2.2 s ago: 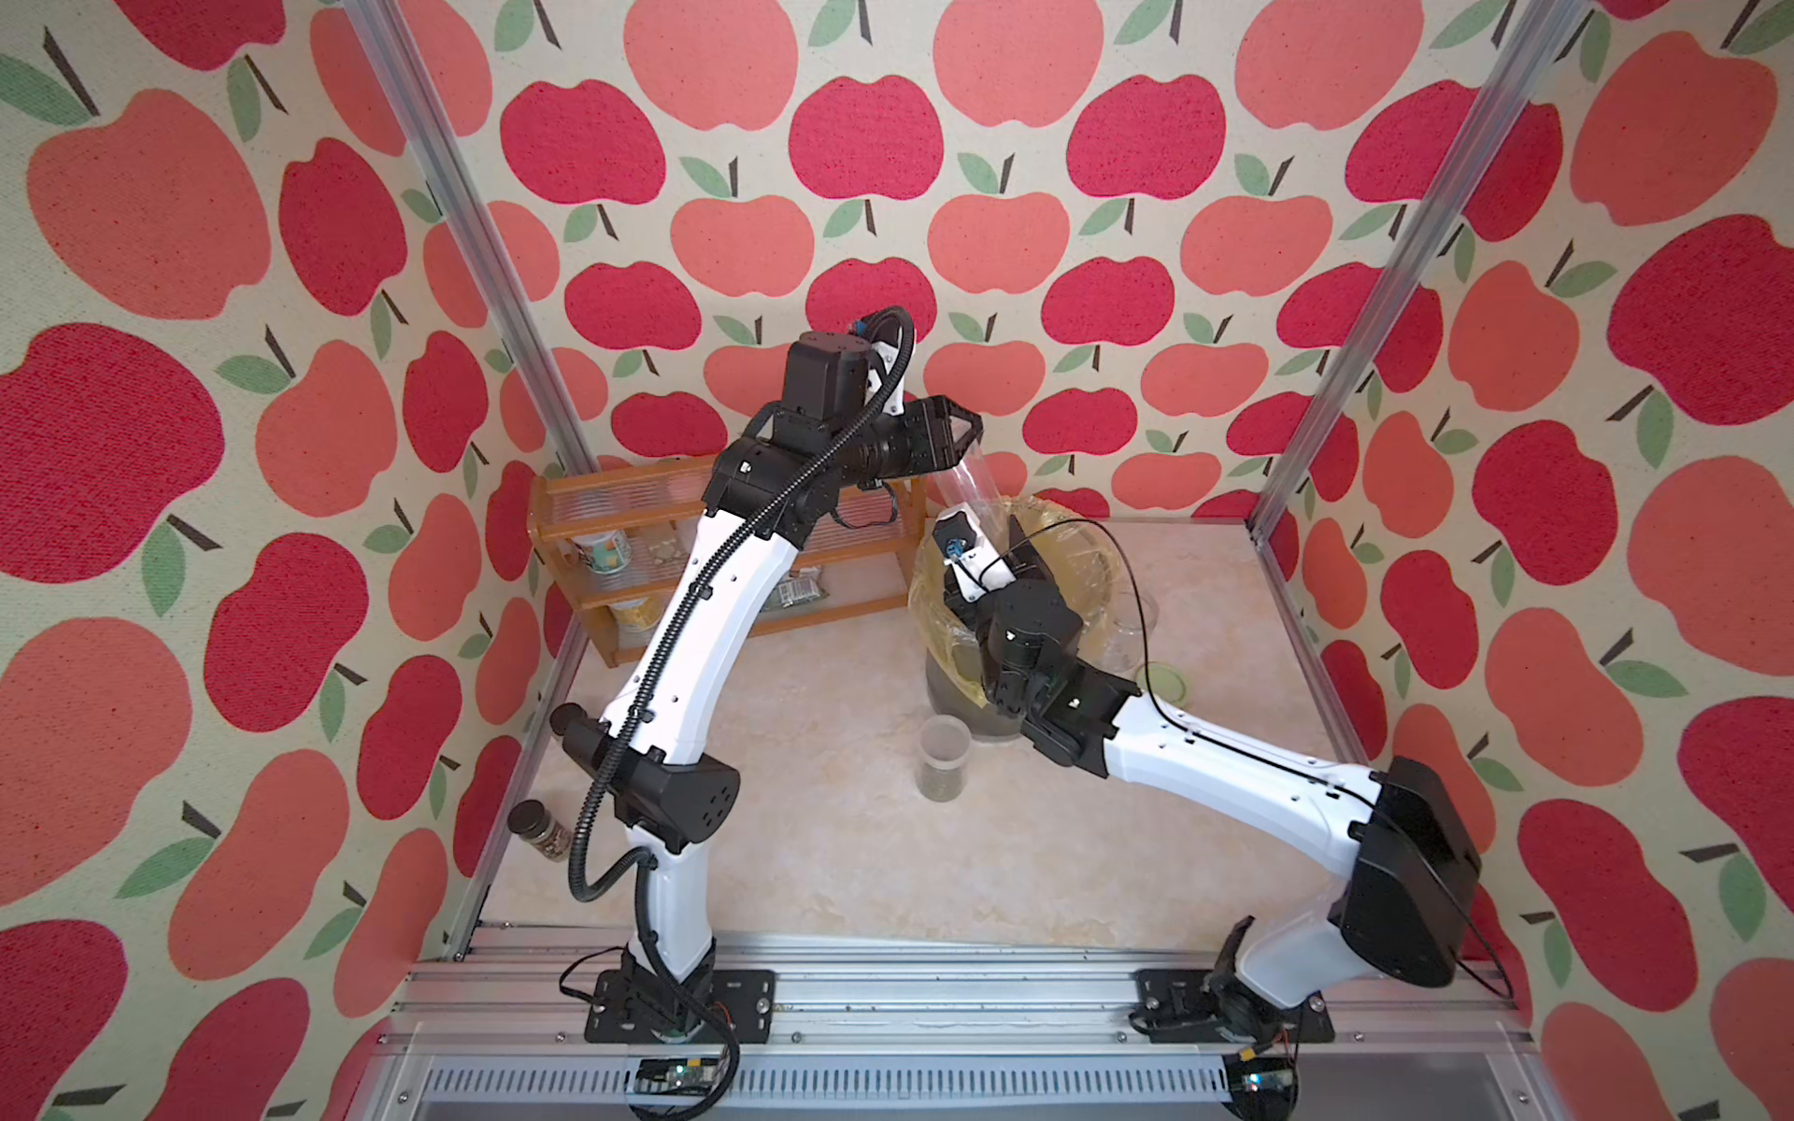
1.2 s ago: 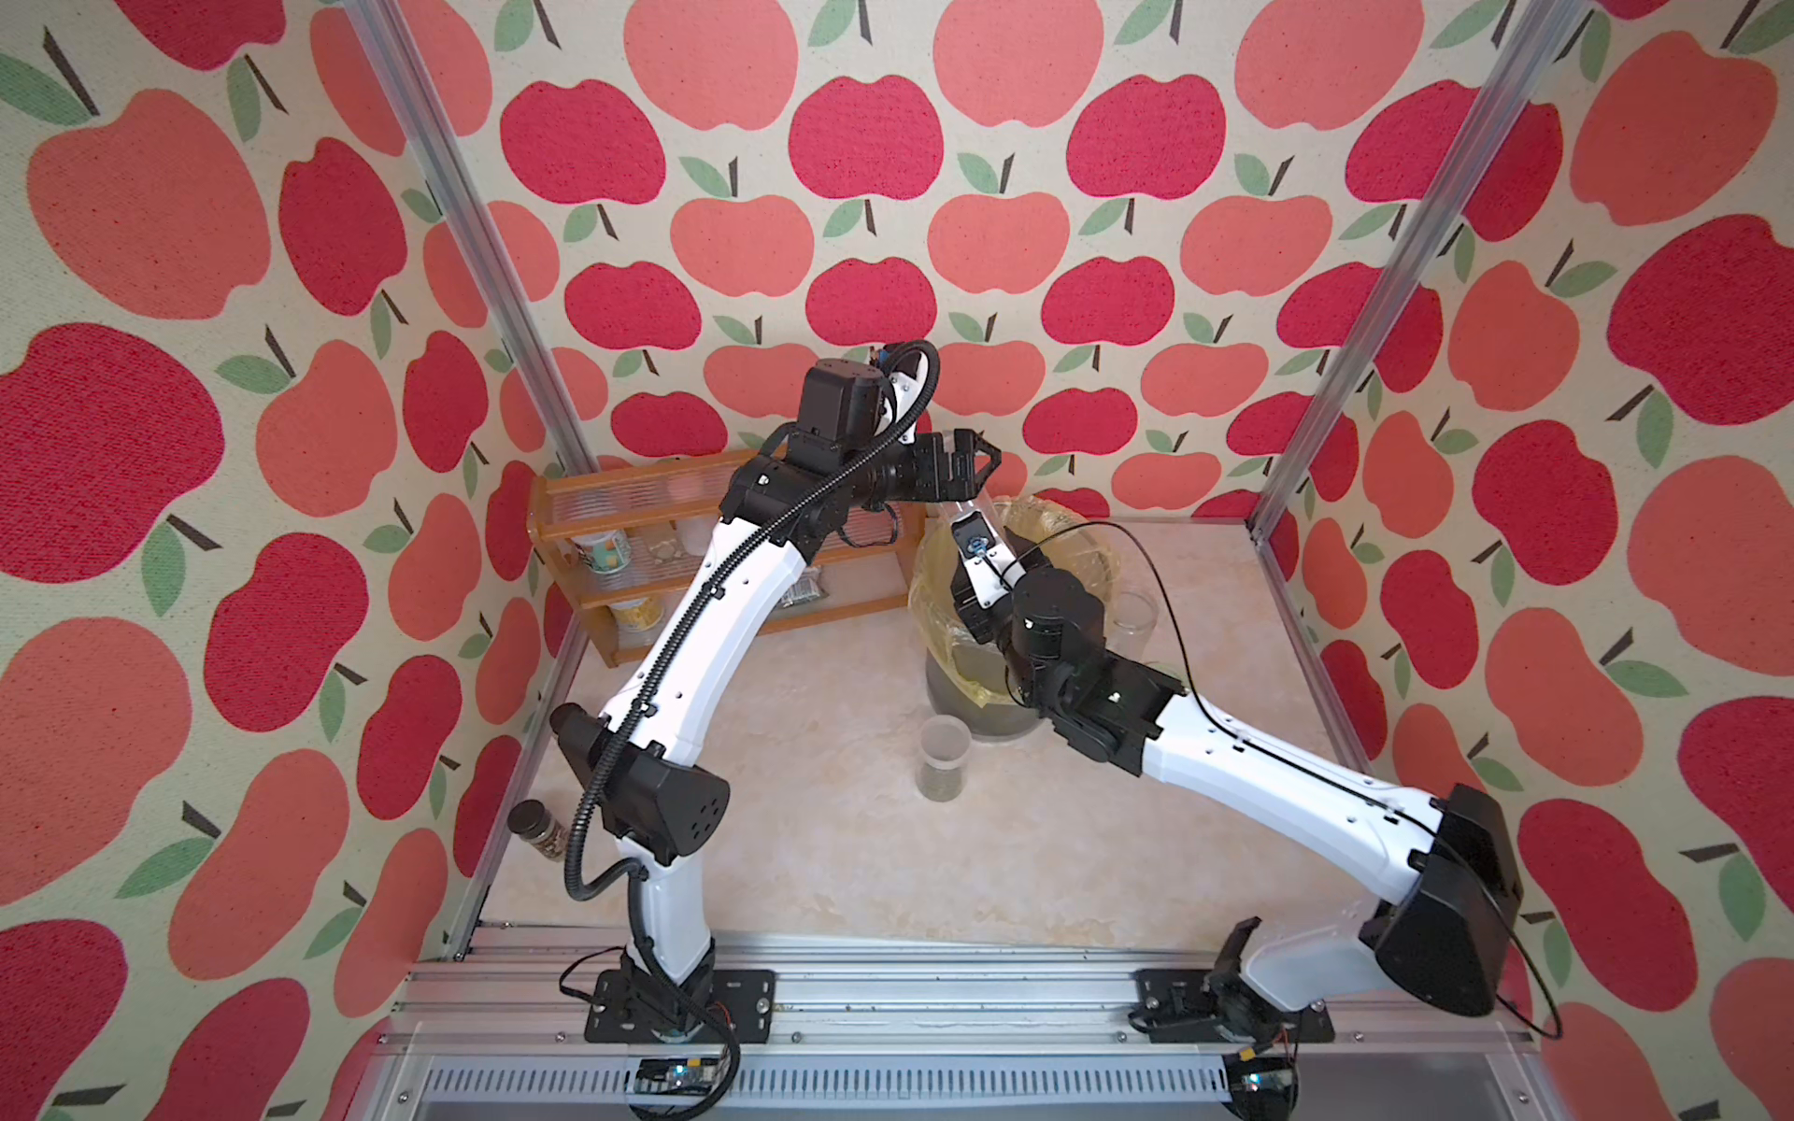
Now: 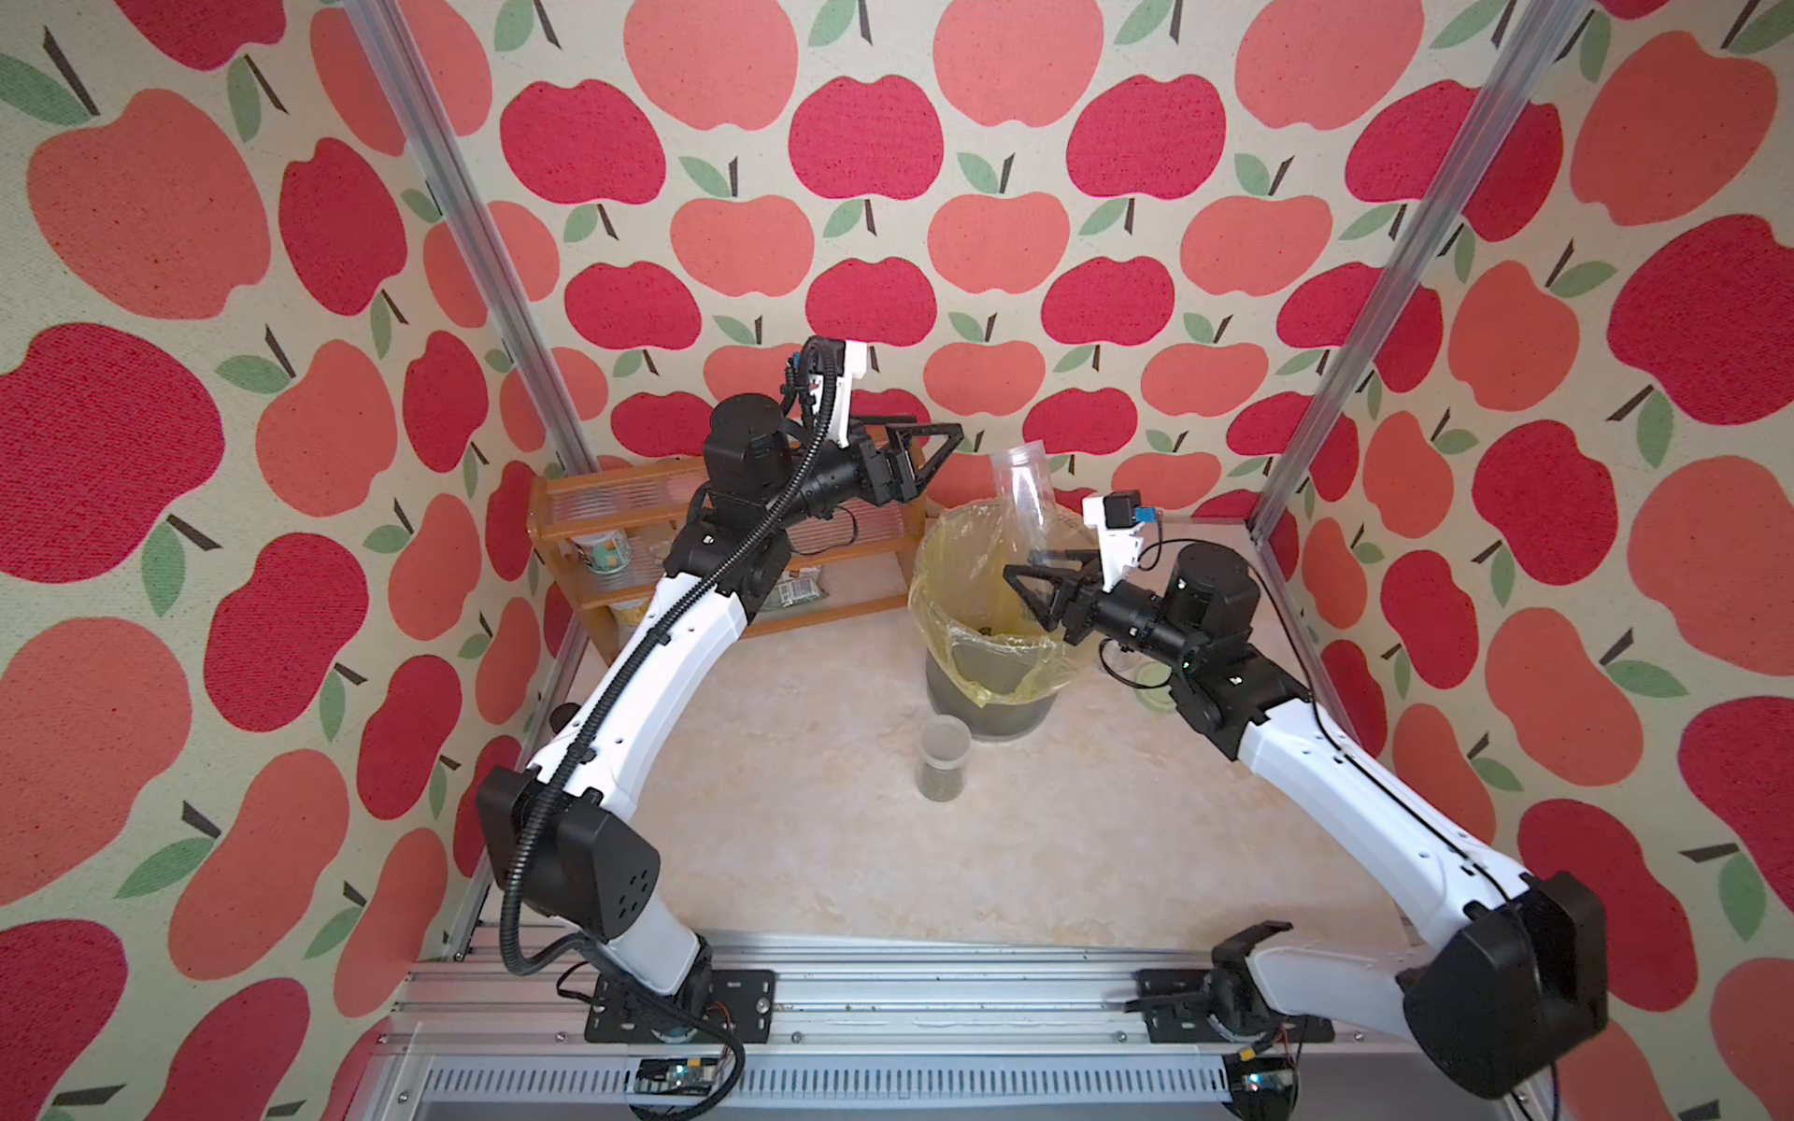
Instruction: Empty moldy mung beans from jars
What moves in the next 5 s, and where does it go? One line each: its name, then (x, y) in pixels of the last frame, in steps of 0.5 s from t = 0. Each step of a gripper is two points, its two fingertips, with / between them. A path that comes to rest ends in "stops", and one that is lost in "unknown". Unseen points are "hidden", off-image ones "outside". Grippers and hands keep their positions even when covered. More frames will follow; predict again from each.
clear jar lid: (1018, 454) (1015, 455) (1012, 456) (1009, 457) (1009, 457) (1009, 457) (1009, 457) (1010, 455) (1013, 446) (966, 418) (887, 484)
robot's left gripper: (918, 423)/(960, 432) (967, 433)/(998, 443) (985, 431)/(1013, 441) (999, 435)/(1023, 441) (1008, 435)/(1030, 438) (1009, 440)/(1033, 443) (1013, 445)/(1038, 446) (1014, 444)/(1038, 445) (1014, 443)/(1042, 440) (957, 401)/(990, 393) (871, 488)/(910, 483)

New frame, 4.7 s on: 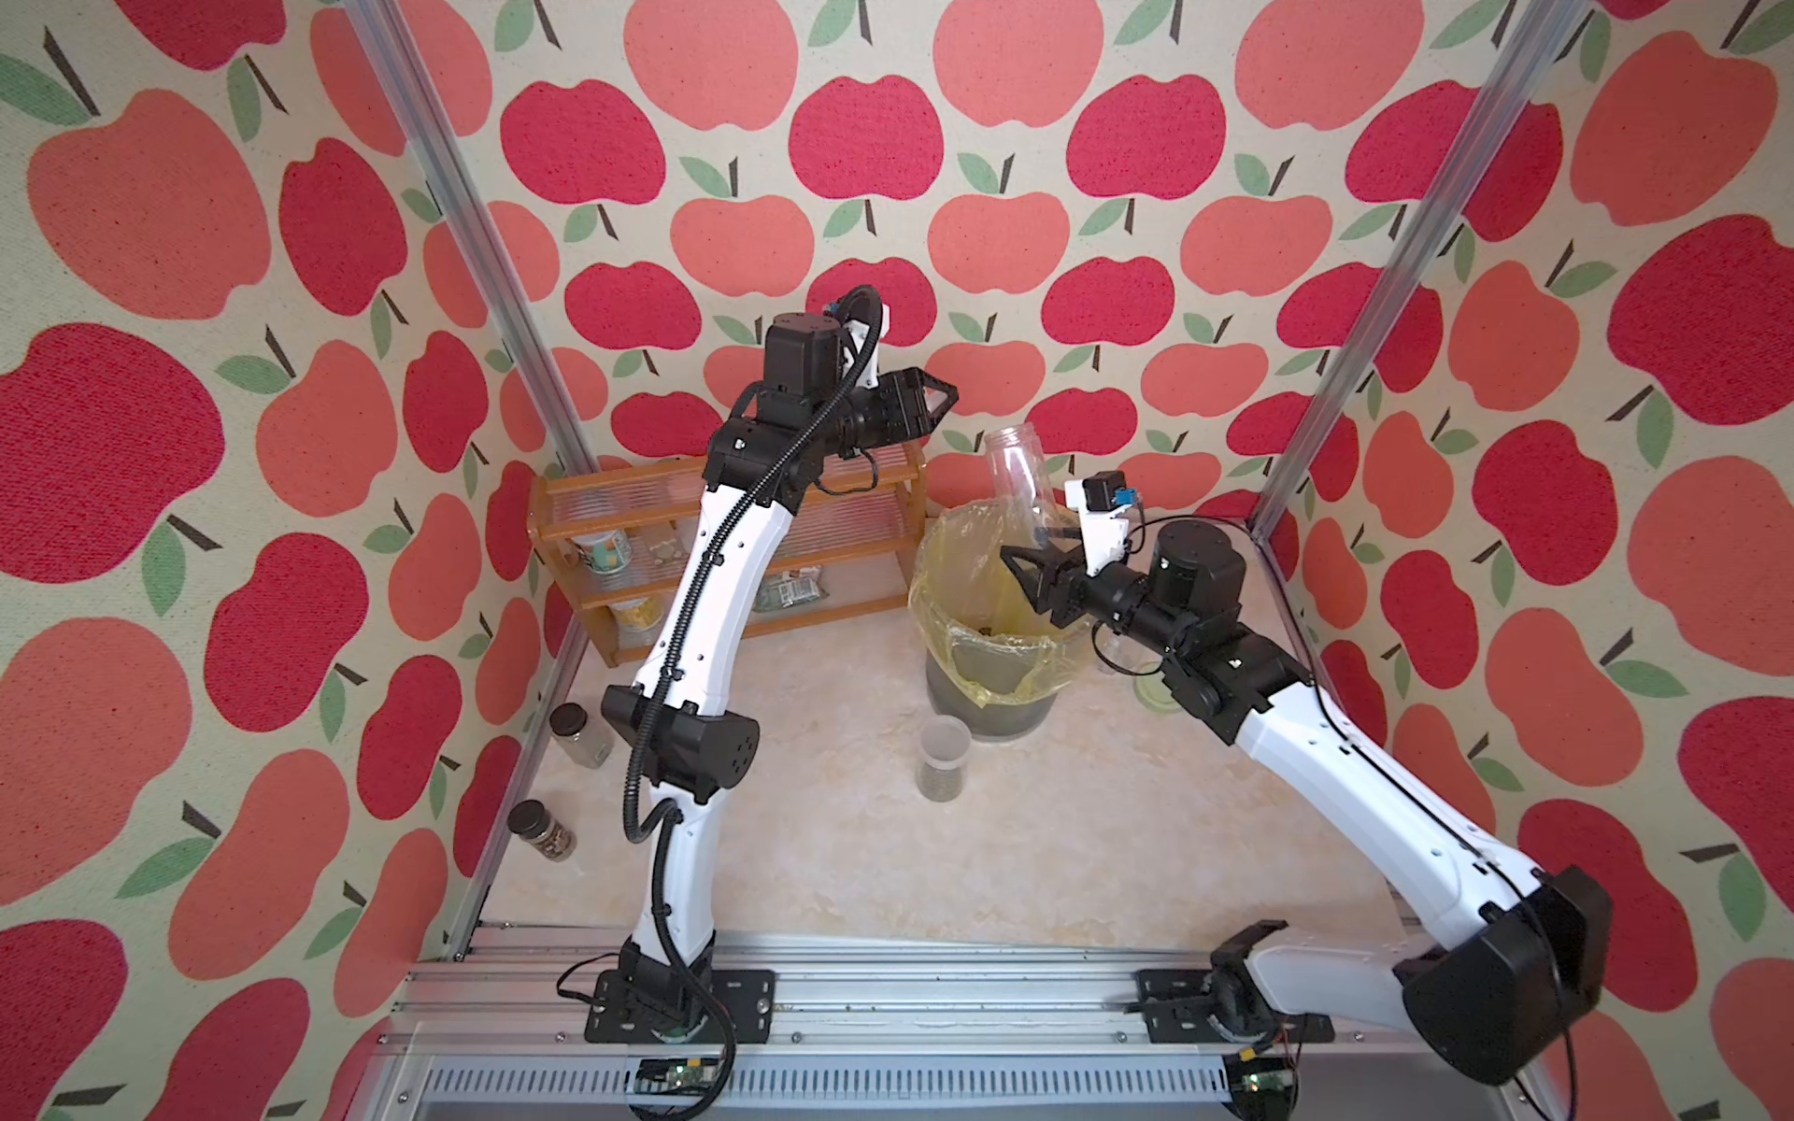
tall clear jar: (1023, 493) (1032, 497) (1037, 503) (1036, 511) (1028, 524) (1014, 521) (1005, 518) (991, 520) (990, 524) (982, 523) (966, 512)
clear jar lid: (933, 401) (866, 521) hidden hidden (813, 656) stops
robot's left gripper: (923, 404)/(957, 394) (832, 516)/(874, 515) (786, 590)/(825, 585) (781, 627)/(818, 622) (776, 632)/(830, 625) (805, 538)/(872, 544) (895, 502)/(956, 519) (937, 488)/(993, 489) (975, 495)/(1016, 497) (976, 491)/(1012, 491) (930, 467)/(961, 462)
robot's right gripper: (1003, 551)/(1034, 534) (1013, 556)/(1045, 539) (1019, 563)/(1050, 546) (1016, 572)/(1044, 557) (1013, 584)/(1040, 572) (1000, 578)/(1027, 568) (992, 575)/(1018, 566) (973, 572)/(1000, 557) (975, 581)/(1003, 565) (975, 579)/(1005, 561) (1001, 555)/(1046, 531)

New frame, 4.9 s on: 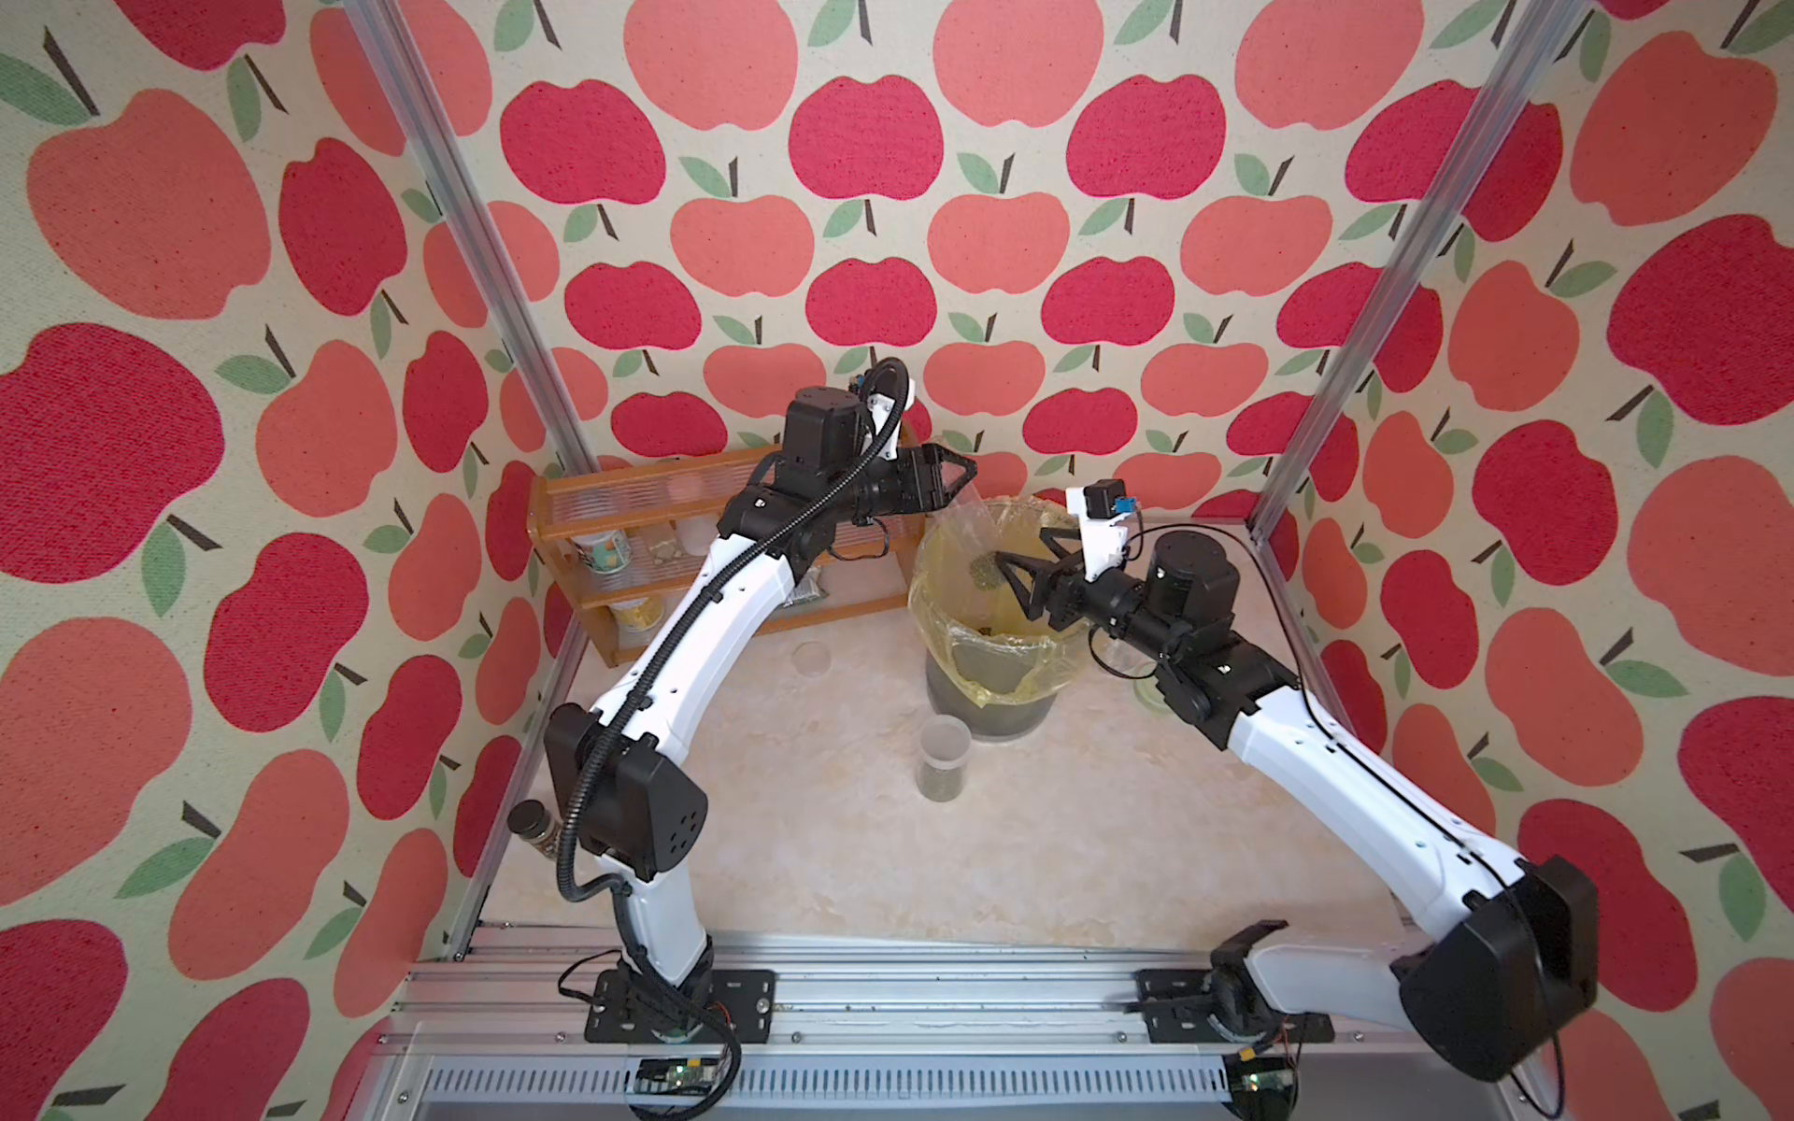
tall clear jar: (967, 516) (961, 496) (973, 483) (973, 485) (973, 485) (976, 485) (981, 485) (984, 488) (985, 489) (998, 498) (1033, 506)
robot's left gripper: (944, 473)/(976, 469) (936, 450)/(966, 442) (950, 440)/(978, 431) (951, 441)/(979, 430) (949, 439)/(977, 428) (949, 438)/(976, 428) (950, 436)/(977, 425) (949, 437)/(973, 424) (949, 440)/(972, 425) (959, 453)/(986, 437) (969, 459)/(1009, 440)
robot's right gripper: (996, 557)/(1039, 535) (1004, 561)/(1051, 528) (994, 541)/(1041, 504) (979, 531)/(1023, 494) (978, 530)/(1024, 492) (977, 532)/(1023, 496) (980, 530)/(1022, 494) (983, 528)/(1016, 496) (985, 529)/(1010, 500) (995, 540)/(1020, 514) (1037, 551)/(1067, 528)

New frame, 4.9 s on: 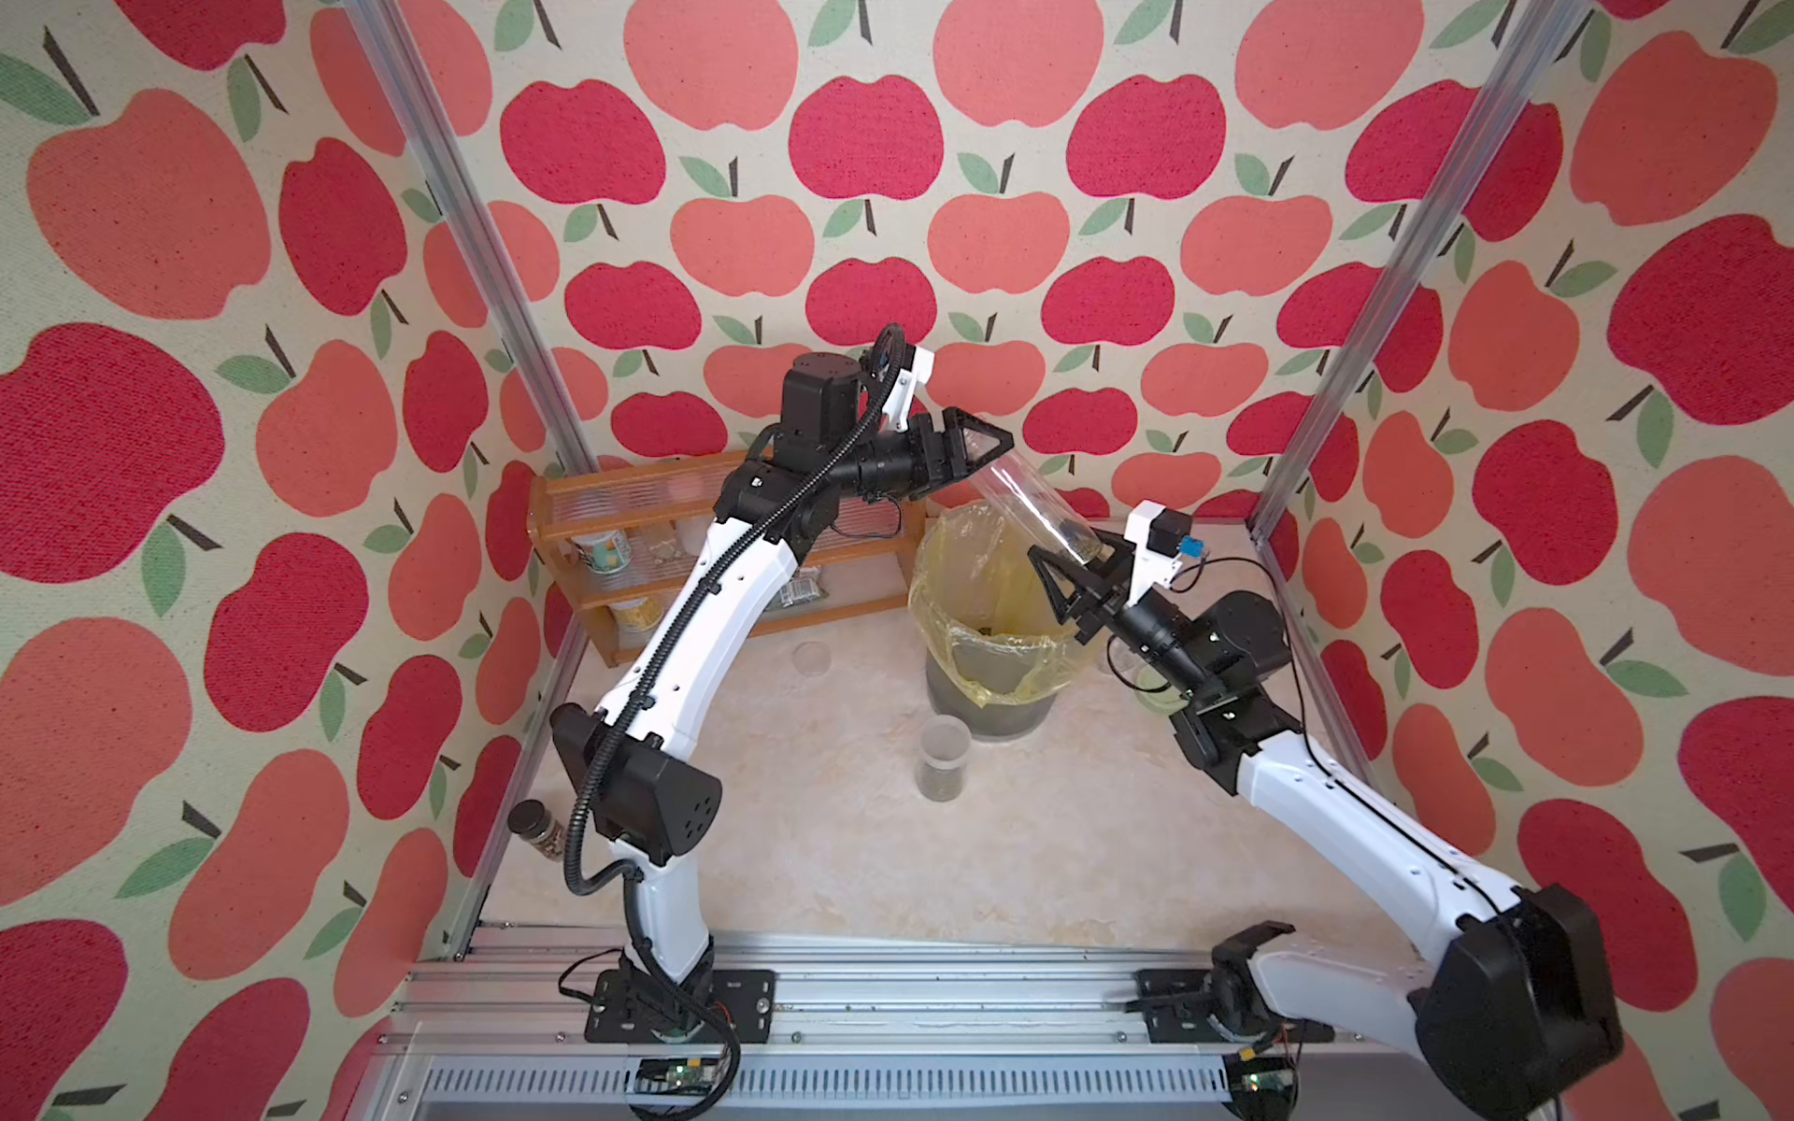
tall clear jar: (1032, 504) (1039, 516) (1049, 537) (1057, 556) (1049, 558) (1043, 559) (1045, 551) (1047, 541) (1057, 530) (1040, 518) (1040, 513)
robot's left gripper: (971, 459)/(1009, 440) (960, 462)/(1008, 444) (869, 464)/(939, 460) (851, 498)/(919, 493) (838, 509)/(904, 502) (832, 509)/(898, 502) (826, 506)/(893, 499) (825, 501)/(892, 495) (858, 497)/(918, 486) (941, 479)/(990, 465) (972, 466)/(1012, 447)
robot's right gripper: (1032, 548)/(1061, 525) (1051, 568)/(1082, 547) (1076, 570)/(1112, 556) (1071, 599)/(1110, 587) (1064, 589)/(1102, 573) (1063, 589)/(1101, 574) (1068, 578)/(1105, 565) (1065, 569)/(1101, 557) (1072, 557)/(1107, 544) (1053, 557)/(1087, 534) (1045, 555)/(1080, 527)

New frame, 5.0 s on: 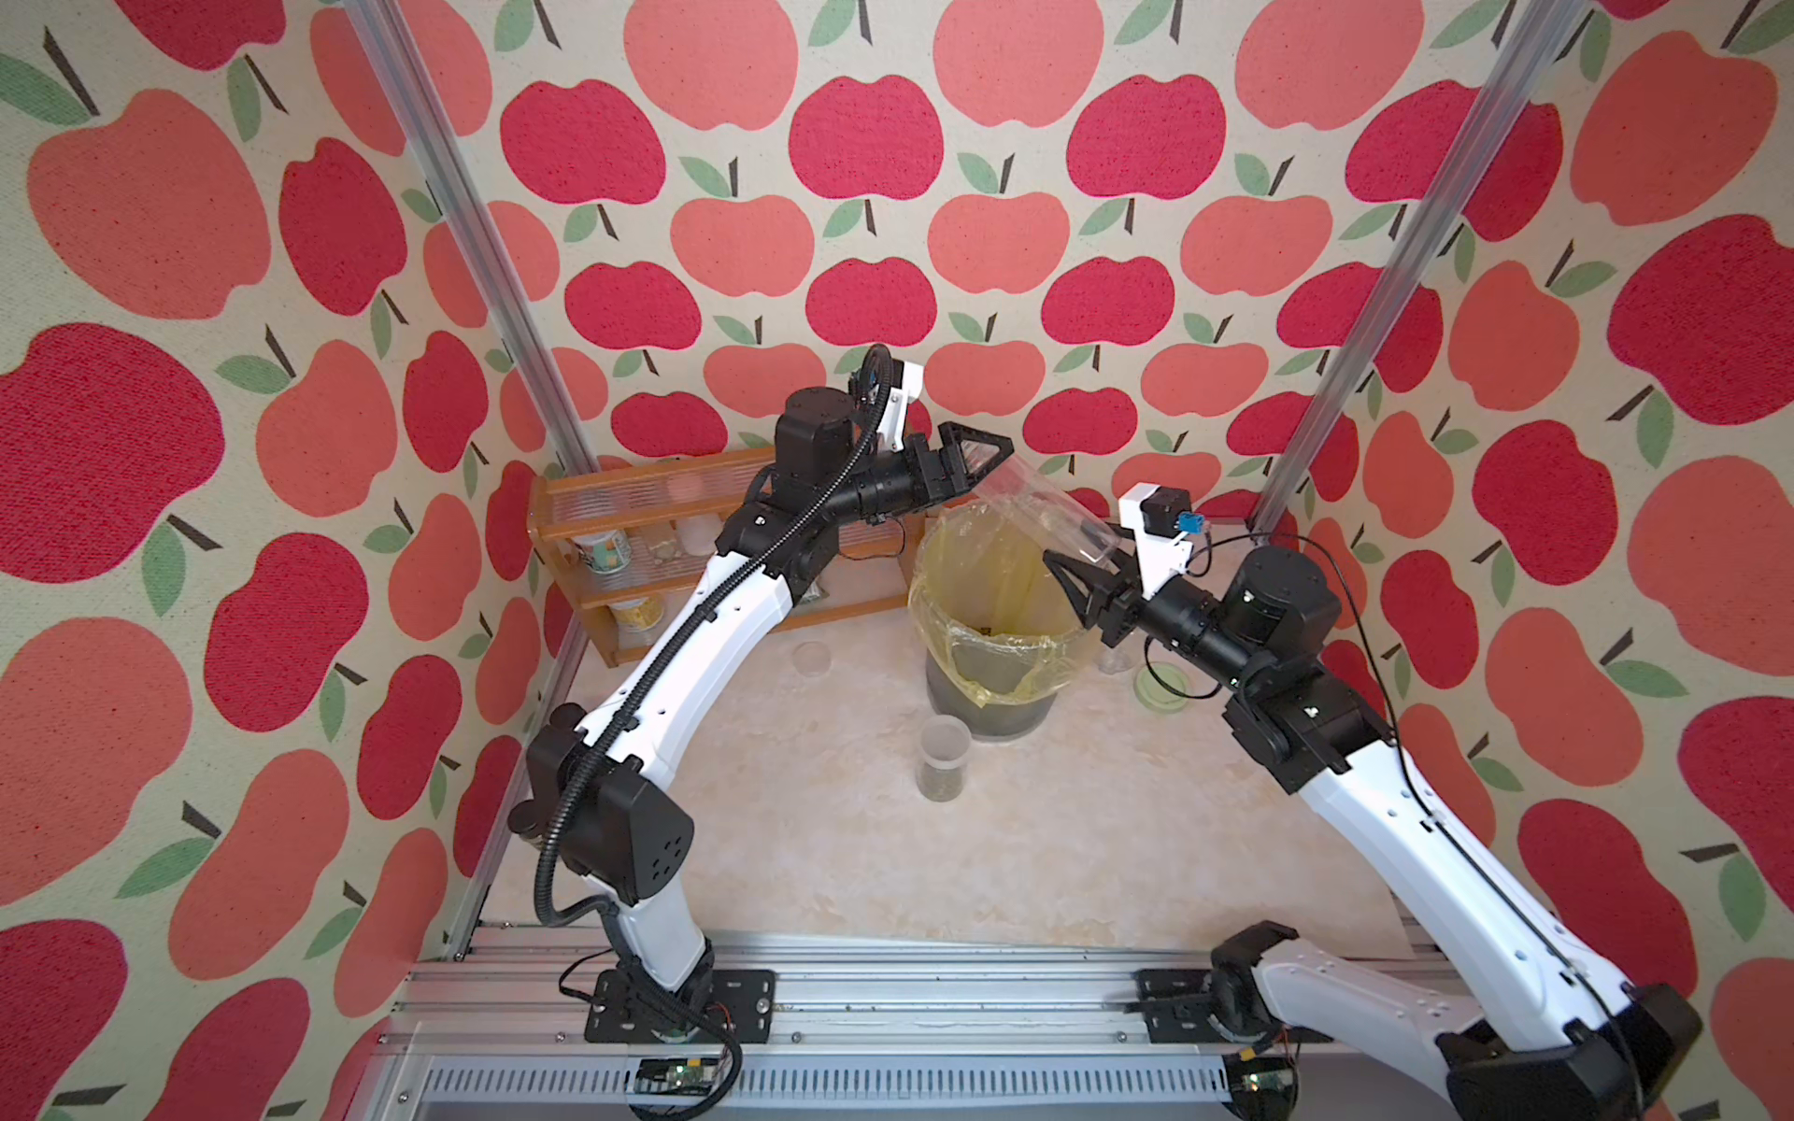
tall clear jar: (1040, 513) (1032, 511) (1023, 510) (1005, 518) (916, 484) (807, 550) (759, 604) (743, 628) stops
robot's left gripper: (972, 466)/(1012, 447) (994, 461)/(1025, 446) (988, 450)/(1013, 438) (978, 464)/(1004, 458) (893, 425)/(930, 426) (757, 489)/(802, 487) (720, 591)/(761, 585) (706, 598)/(744, 590) (716, 602)/(752, 595) (708, 601)/(764, 589) (694, 612)/(761, 596)
robot's right gripper: (1045, 555)/(1080, 527) (1028, 545)/(1062, 516) (1014, 552)/(1049, 520) (1006, 550)/(1065, 502) (1021, 553)/(1086, 502) (1029, 581)/(1091, 529) (1047, 611)/(1108, 559) (1050, 667)/(1106, 620) (1047, 686)/(1101, 644) stops

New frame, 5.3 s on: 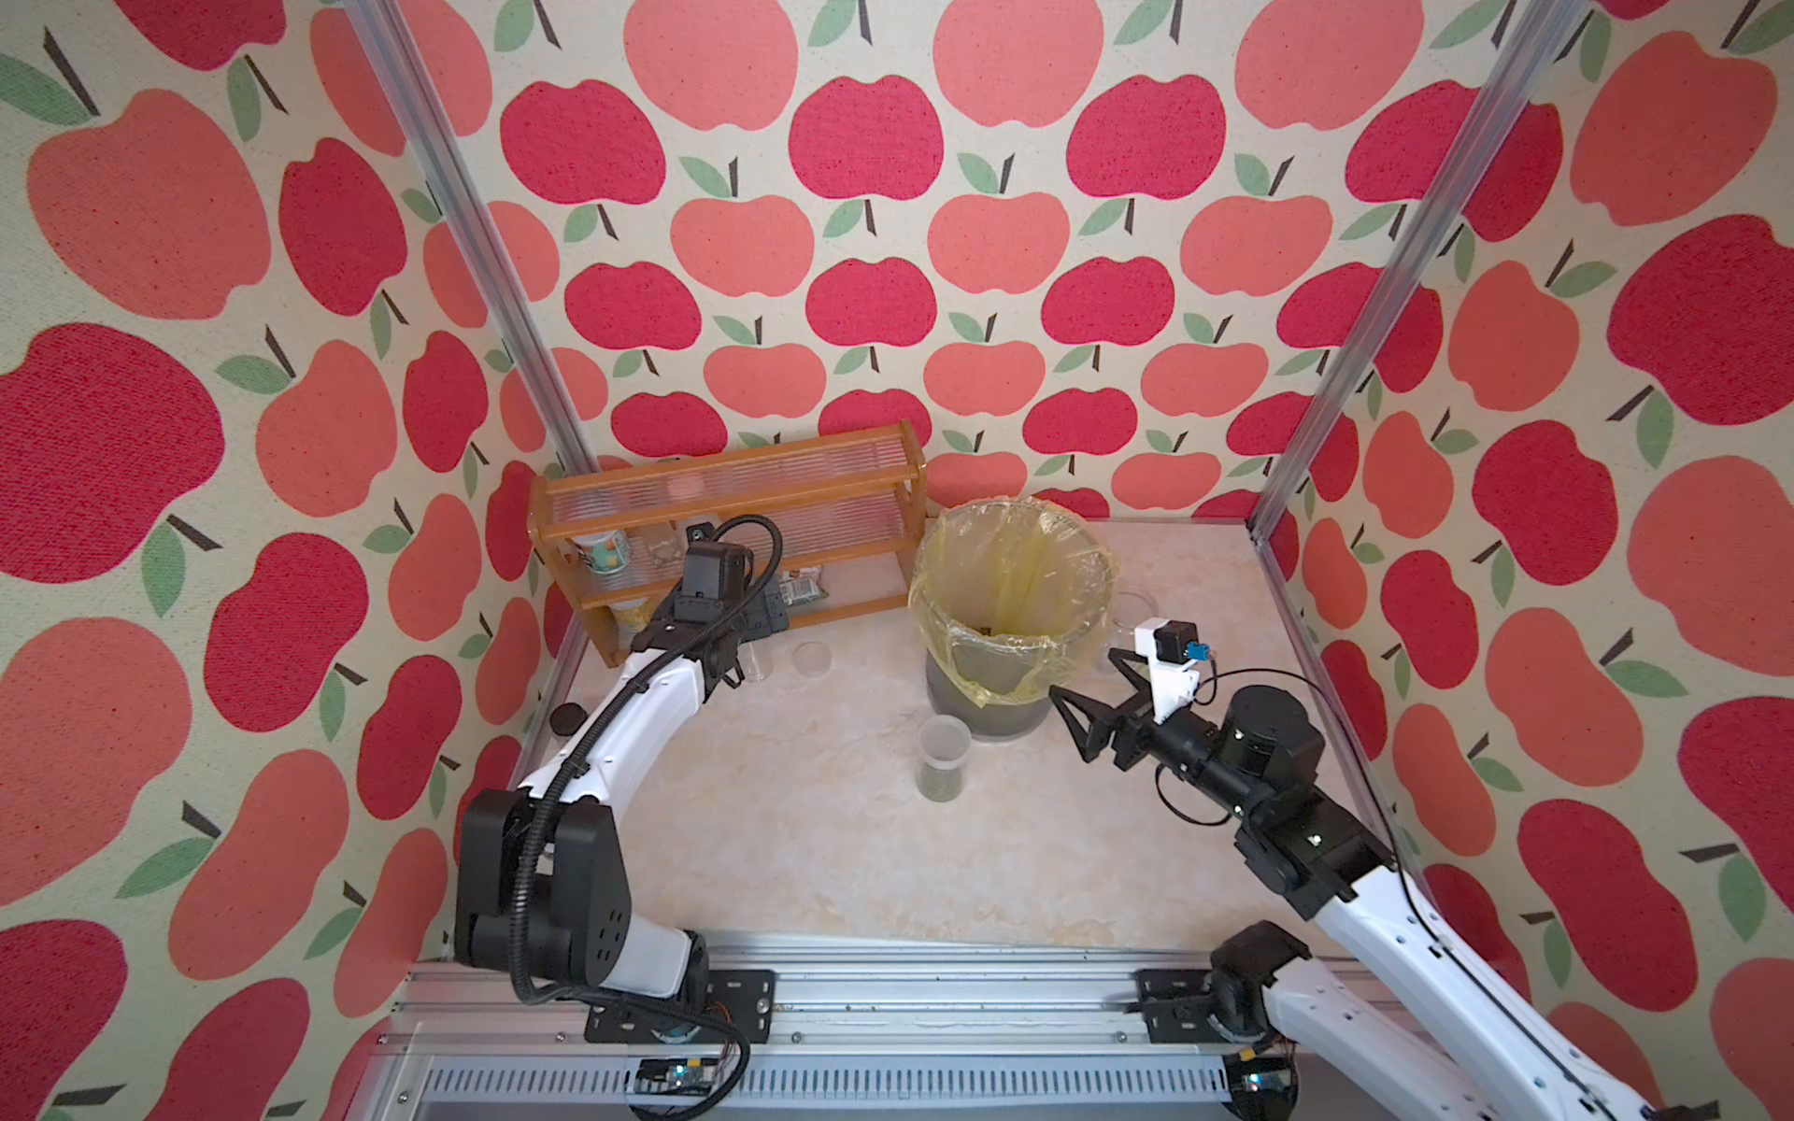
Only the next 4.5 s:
short clear jar of mung beans: (942, 757) (942, 757) (942, 757) (942, 757) (944, 757) (938, 758) (898, 746) (864, 655) (896, 549) (959, 504)
robot's left gripper: (699, 614)/(768, 598) (805, 611)/(876, 623) (895, 672)/(959, 708) (903, 697)/(966, 733) (928, 713)/(977, 742) (927, 723)/(968, 745) (876, 703)/(923, 724) (819, 606)/(877, 624) (868, 517)/(926, 532) (930, 461)/(982, 471)
robot's right gripper: (1052, 689)/(1108, 655) (1069, 690)/(1131, 665) (1088, 684)/(1152, 661) (1088, 687)/(1152, 665) (1088, 685)/(1151, 666) (1090, 686)/(1154, 669) (1082, 694)/(1143, 672) (1072, 676)/(1127, 643) (1057, 625)/(1109, 580) (1044, 585)/(1095, 535)

